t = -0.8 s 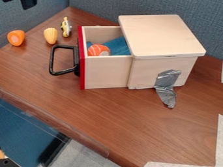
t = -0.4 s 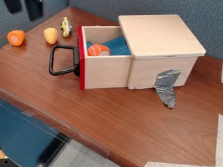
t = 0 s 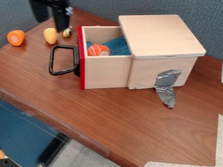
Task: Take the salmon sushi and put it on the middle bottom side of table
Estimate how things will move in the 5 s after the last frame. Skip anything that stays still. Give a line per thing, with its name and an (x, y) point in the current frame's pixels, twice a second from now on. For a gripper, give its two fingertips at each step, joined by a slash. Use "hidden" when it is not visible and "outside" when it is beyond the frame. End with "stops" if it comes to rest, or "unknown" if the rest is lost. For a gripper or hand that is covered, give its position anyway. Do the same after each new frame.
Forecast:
salmon sushi: (99, 53) (99, 53) (99, 53) (99, 53) (99, 53) (98, 53) (97, 53) (96, 51) (102, 50) (109, 59) (117, 98)
black robot gripper: (43, 21)/(63, 31) (63, 25)/(84, 35) (79, 28)/(100, 38) (86, 31)/(106, 40) (88, 35)/(106, 45) (90, 42)/(107, 52) (92, 48)/(105, 57) (93, 48)/(103, 56) (98, 47)/(108, 56) (105, 56)/(115, 67) (115, 95)/(124, 106)

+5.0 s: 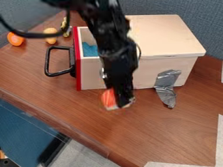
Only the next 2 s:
salmon sushi: (117, 98) (120, 110) (120, 112) stops
black robot gripper: (115, 95)/(124, 106) (117, 106)/(126, 117) (111, 102)/(127, 120) (85, 85)/(97, 100) (59, 68)/(68, 80)

